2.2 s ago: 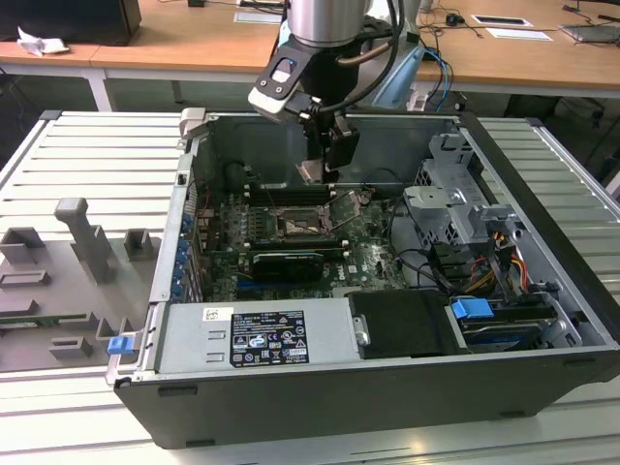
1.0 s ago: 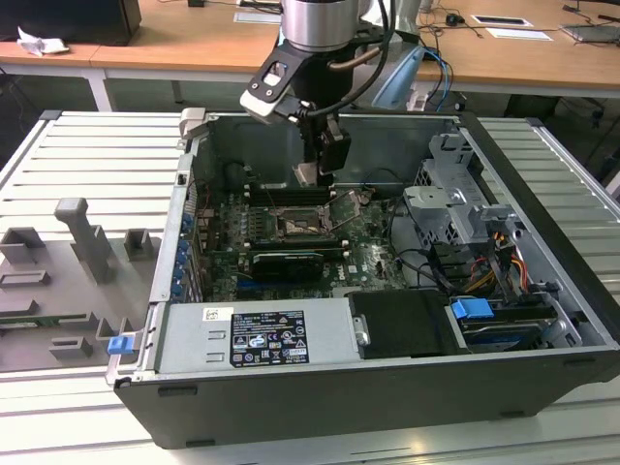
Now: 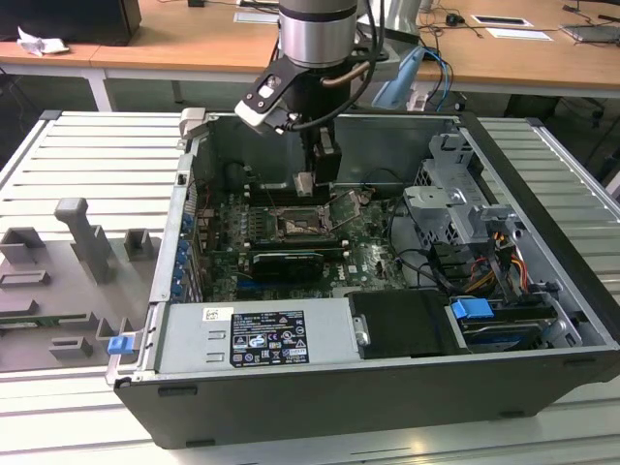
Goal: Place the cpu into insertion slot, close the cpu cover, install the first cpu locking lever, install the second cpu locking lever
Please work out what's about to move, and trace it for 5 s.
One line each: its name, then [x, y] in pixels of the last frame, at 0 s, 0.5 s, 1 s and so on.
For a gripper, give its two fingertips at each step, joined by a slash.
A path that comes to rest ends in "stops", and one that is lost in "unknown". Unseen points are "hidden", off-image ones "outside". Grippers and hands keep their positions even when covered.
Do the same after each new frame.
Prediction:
silver square CPU: [309, 183] [309, 186] [309, 190] [309, 193] [308, 195] [307, 197] [306, 199] [306, 200] [305, 201] [302, 201] [302, 208]
gripper: [320, 200]/[314, 179] [319, 203]/[314, 182] [319, 205]/[314, 184] [318, 208]/[312, 187] [315, 211]/[311, 191] [314, 213]/[310, 193] [314, 214]/[310, 194] [314, 215]/[310, 195] [312, 217]/[309, 197] [310, 219]/[306, 199] [308, 224]/[305, 204]

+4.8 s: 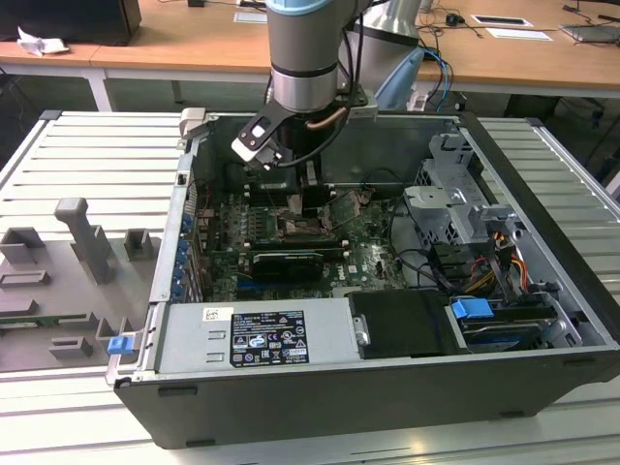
silver square CPU: [302, 203] [301, 213] [301, 215] stops
gripper: [309, 221]/[306, 201] [307, 227]/[304, 207] [306, 231]/[304, 211] [306, 234]/[304, 214] [305, 235]/[303, 215] [305, 236]/[303, 216] [305, 237]/[303, 214] [306, 234]/[303, 211] [306, 228]/[304, 214] [305, 222]/[305, 218] [305, 219]/[305, 219]

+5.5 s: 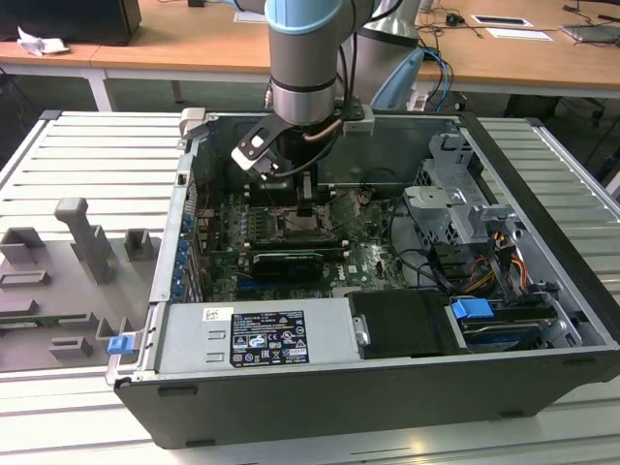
gripper: [305, 218]/[305, 218] [307, 218]/[307, 217] [310, 216]/[310, 216] [312, 216]/[312, 216] [312, 214]/[312, 214] [314, 210]/[313, 210] [314, 204]/[314, 203] [315, 202]/[315, 202] [322, 202]/[322, 202] [327, 202]/[327, 201] [330, 201]/[330, 201]

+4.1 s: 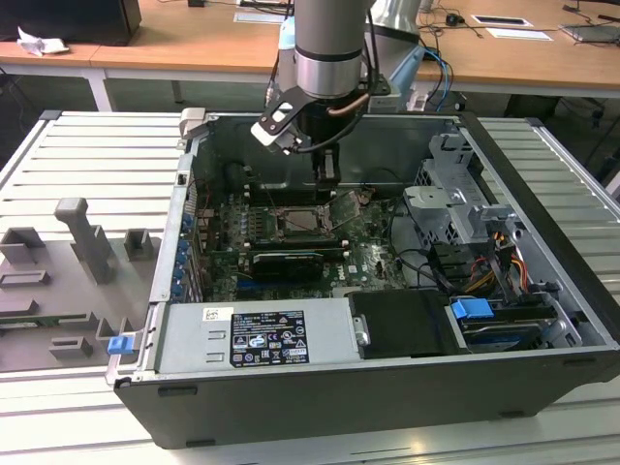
gripper: [324, 202]/[324, 202] [327, 201]/[327, 201] [331, 201]/[331, 201] [338, 201]/[338, 201] [347, 201]/[347, 200] [353, 201]/[352, 200] [360, 200]/[360, 200] [370, 201]/[370, 201] [370, 206]/[370, 206] stops

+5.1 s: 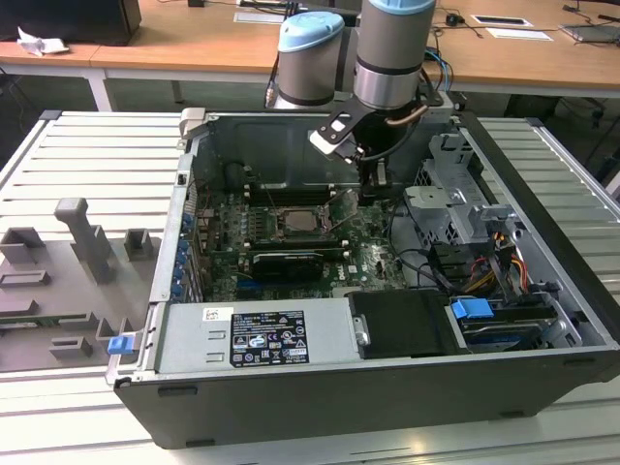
metal CPU cover frame: [341, 209] [340, 209] [340, 209] [339, 208] [338, 208] [338, 208] [337, 207] [335, 207] [331, 206] [325, 207] [317, 213]
gripper: [365, 207]/[365, 206] [364, 207]/[364, 206] [363, 207]/[363, 206] [362, 207]/[361, 206] [361, 207]/[361, 206] [359, 207]/[359, 206] [358, 207]/[358, 207] [356, 207]/[356, 207] [352, 207]/[352, 207] [345, 207]/[345, 207] [338, 207]/[338, 207]

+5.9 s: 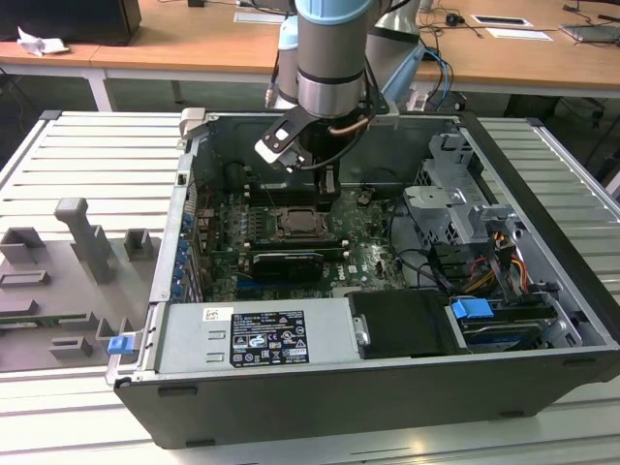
gripper: [323, 213]/[323, 213] [317, 215]/[317, 215] [311, 215]/[311, 215] [306, 215]/[306, 215] [304, 215]/[304, 215] [303, 215]/[303, 215] [303, 212]/[303, 212] stops

